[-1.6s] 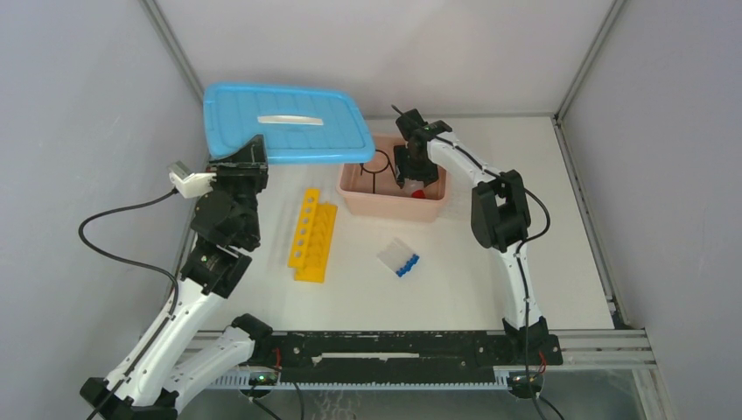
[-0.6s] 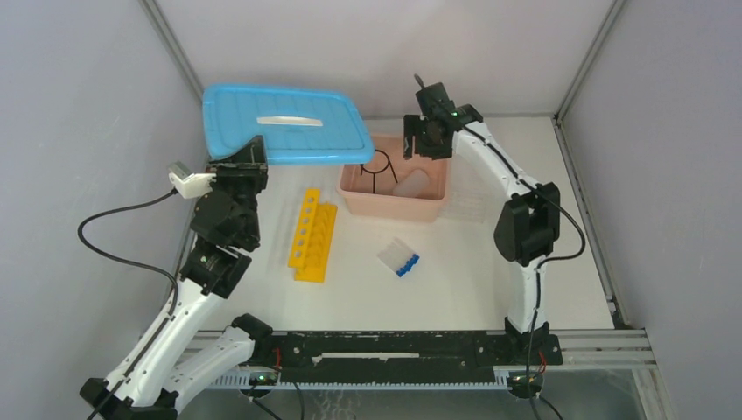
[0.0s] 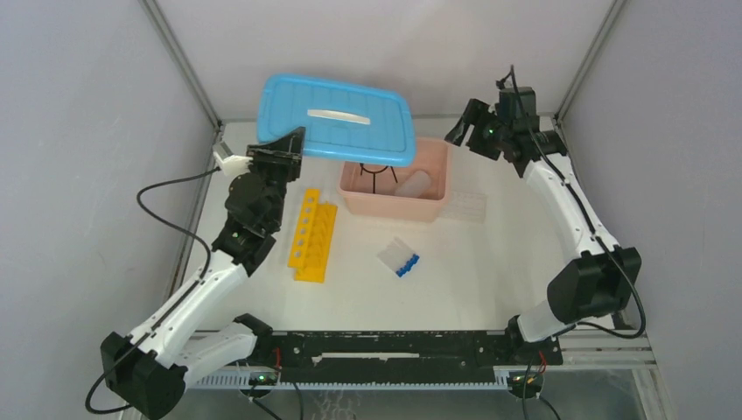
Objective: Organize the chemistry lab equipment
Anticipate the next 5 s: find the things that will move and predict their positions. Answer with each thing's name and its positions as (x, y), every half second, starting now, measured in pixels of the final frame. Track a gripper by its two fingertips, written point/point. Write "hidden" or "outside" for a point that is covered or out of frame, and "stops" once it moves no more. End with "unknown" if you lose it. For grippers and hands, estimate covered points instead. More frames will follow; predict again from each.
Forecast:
blue plastic lid: (336, 119) (353, 125) (370, 130) (380, 130) (383, 130) (388, 136) (393, 141) (395, 148) (397, 154) (398, 156) (401, 159)
robot's left gripper: (300, 131)/(301, 128) (328, 140)/(328, 137) (340, 141)/(340, 138) (343, 138)/(342, 135) (347, 141)/(347, 138) (345, 162)/(342, 151) (325, 179)/(322, 166) (318, 184)/(316, 171) (318, 189)/(319, 175) (326, 176)/(328, 162) (328, 177)/(331, 163)
robot's right gripper: (448, 138)/(470, 147) (448, 141)/(459, 155) (440, 136)/(446, 152) (435, 139)/(440, 154) (430, 144)/(431, 149) (434, 140)/(434, 143) (439, 138)/(438, 141) (438, 146)/(437, 149) (440, 153)/(440, 156) (441, 158)/(441, 161) (448, 159)/(449, 167)

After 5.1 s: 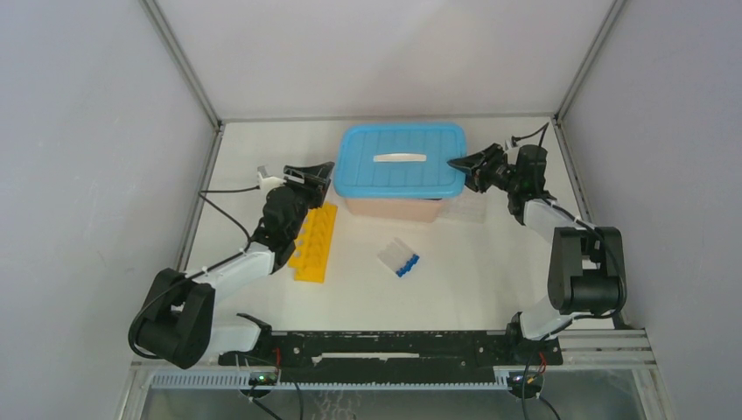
robot's left gripper: (328, 177)/(330, 163) (327, 177)/(330, 163) (325, 176)/(328, 162) (325, 175)/(327, 161) (324, 175)/(327, 160) (321, 172)/(324, 157) (314, 177)/(318, 160) (305, 208)/(316, 193) (286, 229)/(300, 215) (286, 232)/(301, 219) (289, 233)/(305, 220)
robot's right gripper: (449, 162)/(450, 170) (450, 167)/(453, 176) (452, 172)/(459, 181) (450, 179)/(458, 187) (451, 176)/(460, 185) (454, 174)/(467, 185) (467, 171)/(484, 178) (436, 212)/(453, 210) (426, 238)/(442, 234) (416, 252)/(431, 247) (413, 251)/(426, 246)

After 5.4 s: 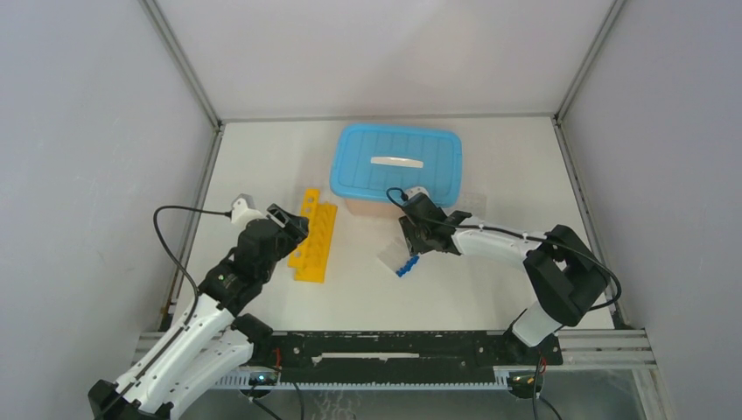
test tube with blue cap: (406, 248) (406, 248) (406, 248) (406, 248) (406, 248) (406, 249) (406, 250) (408, 251) (412, 251) (414, 257) (416, 268)
robot's right gripper: (411, 248)/(424, 243) (413, 248)/(424, 243) (412, 249)/(419, 245) (409, 251)/(416, 248) (408, 251)/(414, 247) (409, 252)/(414, 249) (408, 253)/(413, 250) (409, 253)/(411, 252) (412, 250)/(413, 250) (423, 257)/(424, 257) (440, 275)/(441, 275)

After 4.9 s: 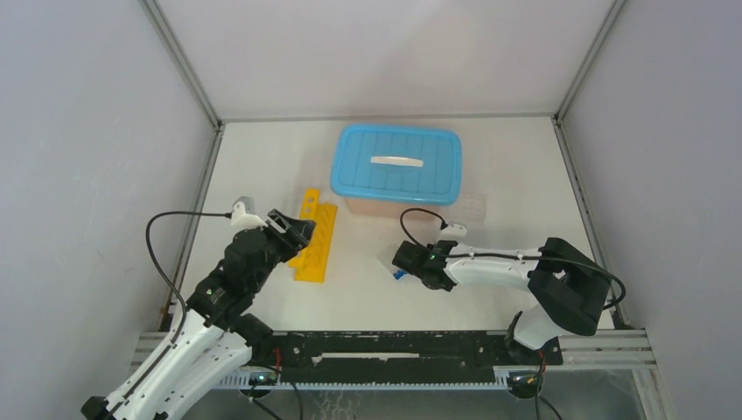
test tube with blue cap: (415, 268) (427, 269) (438, 269) (439, 269) (438, 269) (435, 271) (427, 255) (411, 220) (391, 188) (375, 168) (369, 168)
robot's left gripper: (298, 232)/(313, 222) (300, 232)/(315, 222) (302, 231)/(316, 222) (303, 232)/(317, 222) (303, 231)/(317, 221) (302, 233)/(317, 222) (309, 233)/(325, 222) (317, 218)/(329, 210) (333, 209)/(343, 201) (344, 198)/(348, 187) (351, 189)/(352, 177)
robot's right gripper: (439, 274)/(440, 275) (431, 270)/(445, 276) (441, 261)/(454, 268) (441, 257)/(453, 262) (441, 258)/(445, 259) (441, 261)/(441, 261) (433, 243)/(433, 243) (420, 209)/(420, 209) (401, 167)/(401, 167) (385, 148)/(385, 148) (378, 149)/(378, 149)

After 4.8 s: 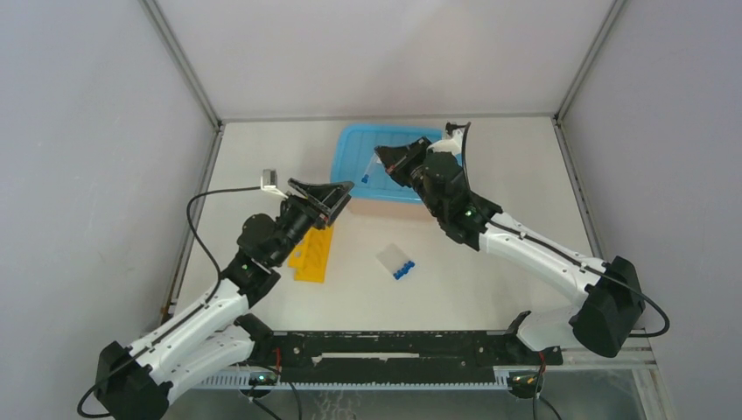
robot's left gripper: (349, 194)/(351, 182) (357, 187)/(358, 175) (366, 180)/(365, 170) (369, 171)/(367, 160) (375, 168)/(372, 157) (377, 168)/(376, 163) (377, 167)/(377, 166) (378, 168)/(378, 167) (374, 174)/(375, 173) (371, 179)/(371, 178) (361, 181)/(362, 180)
robot's right gripper: (380, 150)/(380, 150) (375, 150)/(375, 150) (380, 149)/(380, 149) (385, 143)/(385, 143) (385, 141)/(385, 141) (388, 141)/(388, 141) (389, 142)/(389, 142) (389, 143)/(389, 143) (386, 149)/(388, 151) (386, 151)/(389, 155) (399, 148)/(403, 151)

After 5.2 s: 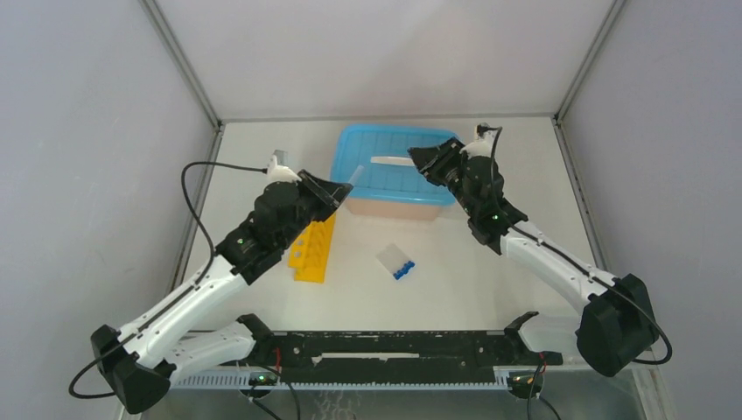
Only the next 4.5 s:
blue plastic lid: (397, 164) (397, 164) (397, 164) (397, 160) (397, 156) (397, 149) (398, 143) stops
pink plastic bin: (394, 178) (394, 178) (394, 178) (394, 174) (394, 170) (395, 164) (395, 158) stops
test tube with blue cap: (354, 179) (318, 202) hidden hidden hidden hidden (303, 223) stops
robot's left gripper: (348, 187)/(349, 185) (315, 206)/(315, 204) (296, 212)/(297, 210) (295, 228)/(295, 226) (300, 231)/(300, 229) (298, 225)/(298, 223) stops
robot's right gripper: (411, 150)/(416, 153) (394, 175)/(394, 175) (390, 205)/(390, 205) (389, 214)/(389, 214) (391, 205)/(391, 205) (393, 192)/(393, 192) stops

